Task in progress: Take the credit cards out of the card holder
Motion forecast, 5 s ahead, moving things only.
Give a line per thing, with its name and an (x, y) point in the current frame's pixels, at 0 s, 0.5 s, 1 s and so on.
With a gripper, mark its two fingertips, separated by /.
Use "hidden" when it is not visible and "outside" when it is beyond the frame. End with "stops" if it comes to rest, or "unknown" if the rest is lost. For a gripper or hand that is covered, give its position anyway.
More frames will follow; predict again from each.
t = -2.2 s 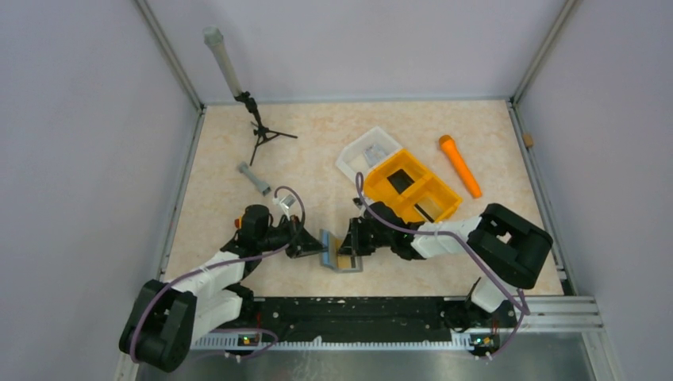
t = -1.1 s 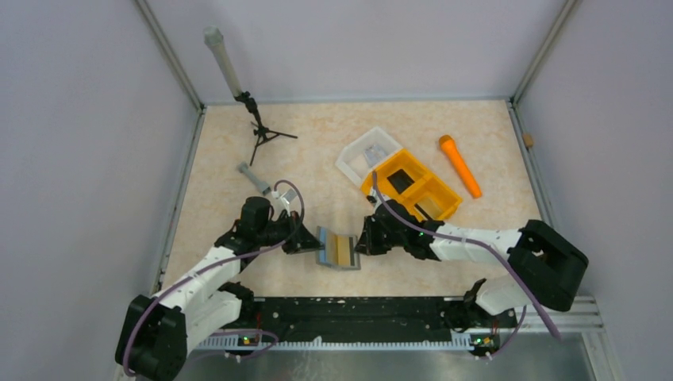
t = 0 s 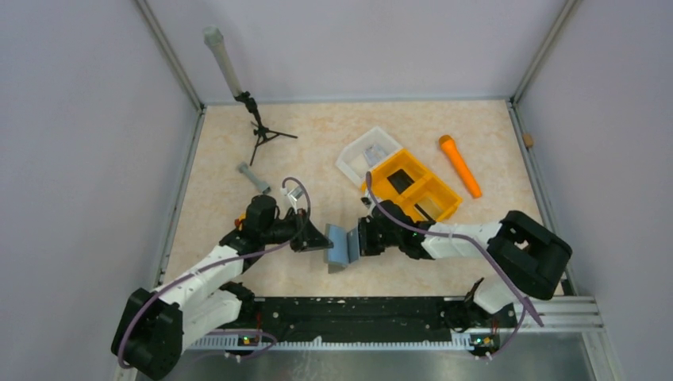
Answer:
grey card holder with blue sleeves: (342, 247) (342, 245) (340, 243) (340, 240) (339, 236) (338, 234) (337, 235) (339, 239) (349, 240) (354, 242) (348, 249)
robot's left gripper: (332, 244)/(332, 244) (330, 240)/(330, 240) (330, 238)/(330, 238) (333, 235)/(333, 235) (334, 234)/(334, 234) (334, 233)/(334, 233) (333, 232)/(333, 232) (334, 236)/(334, 236) (351, 238)/(351, 238) (350, 240)/(350, 240) (331, 255)/(339, 252)
robot's right gripper: (348, 251)/(348, 251) (361, 242)/(371, 241) (370, 237)/(385, 237) (347, 243)/(363, 242) (343, 244)/(356, 243) (342, 242)/(354, 240) (339, 240)/(350, 237) (343, 237)/(358, 236) (356, 240)/(373, 238) (354, 244)/(371, 241) (339, 252)/(352, 249)

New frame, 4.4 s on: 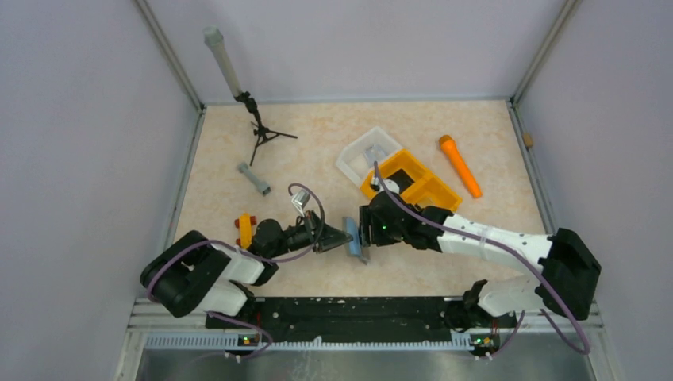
grey card holder with blue sleeves: (355, 240) (350, 247) (344, 255) stops
robot's left gripper: (352, 236)/(352, 236) (336, 250)/(340, 249) (312, 251)/(328, 248) (321, 245)/(324, 245) (336, 249)/(337, 249) (341, 252)/(344, 252) (344, 256)/(346, 255) stops
robot's right gripper: (358, 239)/(374, 236) (341, 250)/(356, 247) (333, 254)/(343, 251) (335, 252)/(340, 250) (344, 246)/(349, 246) (368, 257)/(382, 257) (359, 256)/(368, 258) (364, 260)/(368, 262) (363, 262)/(365, 263) (360, 259)/(363, 261) (360, 259)/(361, 259)

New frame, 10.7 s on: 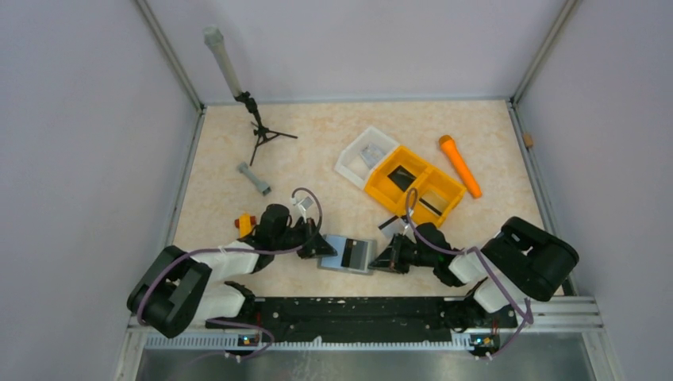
black credit card: (352, 254) (352, 254) (355, 254) (357, 255) (356, 255) (350, 254) (341, 253) (337, 248) (337, 235) (340, 220) (346, 202)
robot's left gripper: (337, 252)/(337, 252) (339, 256)/(349, 255) (346, 257)/(358, 257) (348, 257)/(356, 255) (352, 257)/(352, 257) (343, 254)/(343, 254) (336, 256)/(336, 256) (333, 247)/(333, 247) (330, 237)/(330, 237) (332, 221)/(332, 221) (339, 207)/(339, 207)
robot's right gripper: (369, 265)/(369, 265) (369, 265)/(369, 265) (369, 265)/(369, 265) (369, 265)/(369, 265) (370, 265)/(370, 265) (371, 264)/(371, 264) (373, 265)/(374, 265) (373, 264)/(375, 264) (369, 244)/(387, 246) (377, 219)/(401, 218) (397, 209)/(422, 208)

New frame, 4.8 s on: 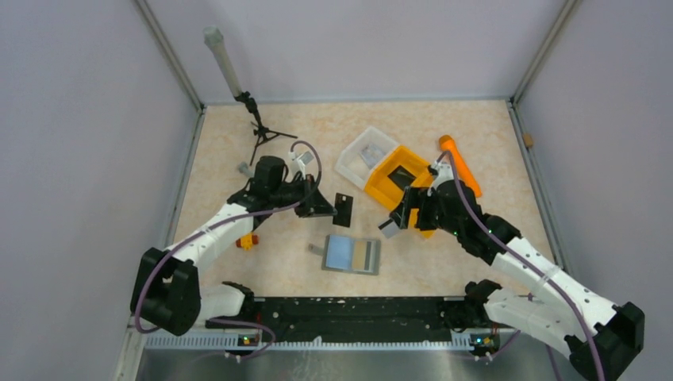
black credit card: (343, 209) (357, 183) (376, 171) (395, 159) (403, 162) (405, 171) (401, 177) stops
robot's left gripper: (336, 212)/(336, 212) (350, 186)/(350, 186) (376, 162)/(376, 162) (392, 161)/(392, 161) (402, 165)/(402, 165) (403, 170)/(403, 170) (404, 176)/(406, 172) (398, 179)/(403, 173) (378, 171)/(388, 167) (337, 213)/(358, 213) (316, 239)/(343, 240)
robot's right gripper: (392, 213)/(417, 212) (408, 202)/(435, 204) (421, 195)/(449, 199) (429, 192)/(456, 196) (432, 194)/(459, 199) (435, 196)/(461, 200) (435, 196)/(461, 201) (434, 196)/(461, 201) (419, 204)/(444, 204) (398, 236)/(422, 237) (395, 247)/(416, 251)

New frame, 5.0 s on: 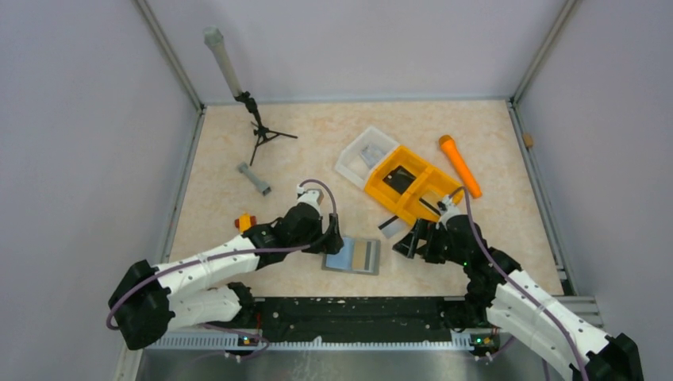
robot's left gripper: (315, 241)/(342, 243) (323, 239)/(351, 246) (339, 246)/(366, 259) (343, 254)/(364, 268) (354, 260)/(357, 261) (355, 261)/(355, 261) (358, 261)/(358, 261) stops
robot's right gripper: (394, 247)/(415, 251) (394, 247)/(416, 250) (399, 245)/(421, 249) (398, 246)/(419, 249) (383, 259)/(398, 261) (376, 261)/(385, 264) (374, 261)/(378, 264) (376, 260)/(377, 261) (376, 261)/(376, 261) (371, 250)/(371, 250) (365, 249)/(372, 250)

